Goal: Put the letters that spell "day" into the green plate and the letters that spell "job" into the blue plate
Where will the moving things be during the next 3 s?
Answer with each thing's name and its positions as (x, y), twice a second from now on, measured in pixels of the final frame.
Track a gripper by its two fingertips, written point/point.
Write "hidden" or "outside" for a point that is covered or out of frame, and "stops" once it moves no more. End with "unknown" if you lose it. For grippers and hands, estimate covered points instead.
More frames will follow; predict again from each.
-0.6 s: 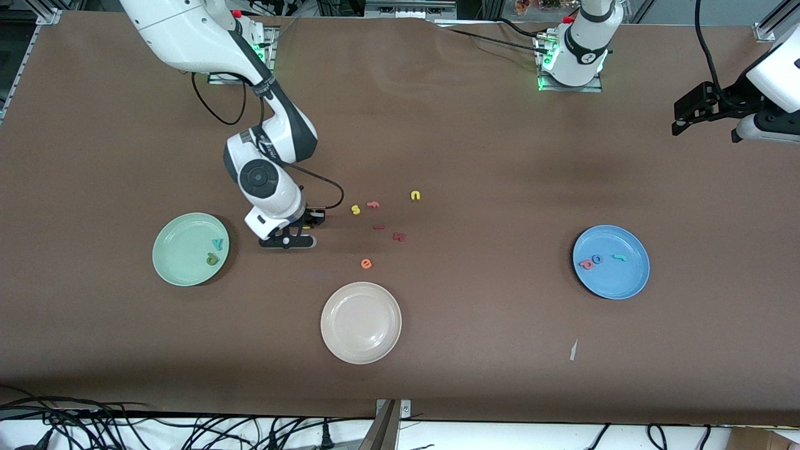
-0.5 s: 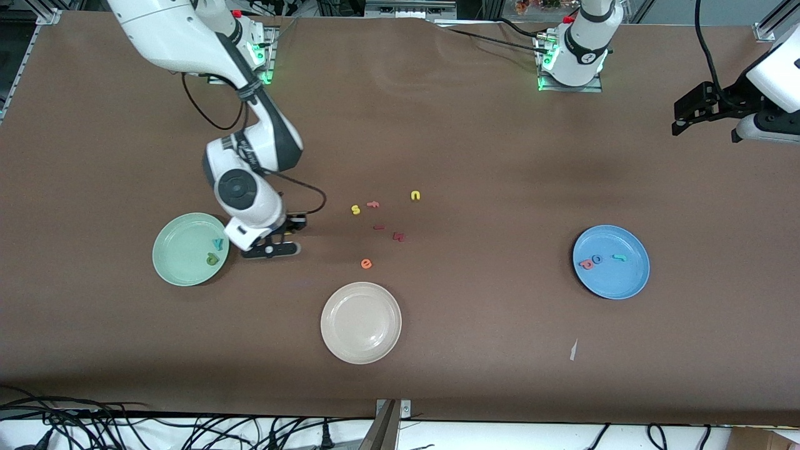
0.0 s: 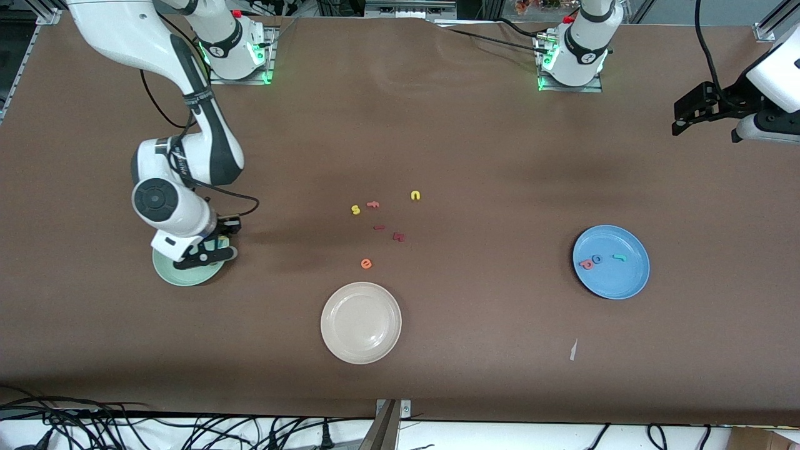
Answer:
robot's right gripper: (217, 237)/(228, 235) (186, 239)/(208, 234) (177, 214)/(215, 209) (149, 193)/(193, 186) (98, 157)/(150, 149) (86, 148)/(137, 143) (85, 149)/(135, 145)

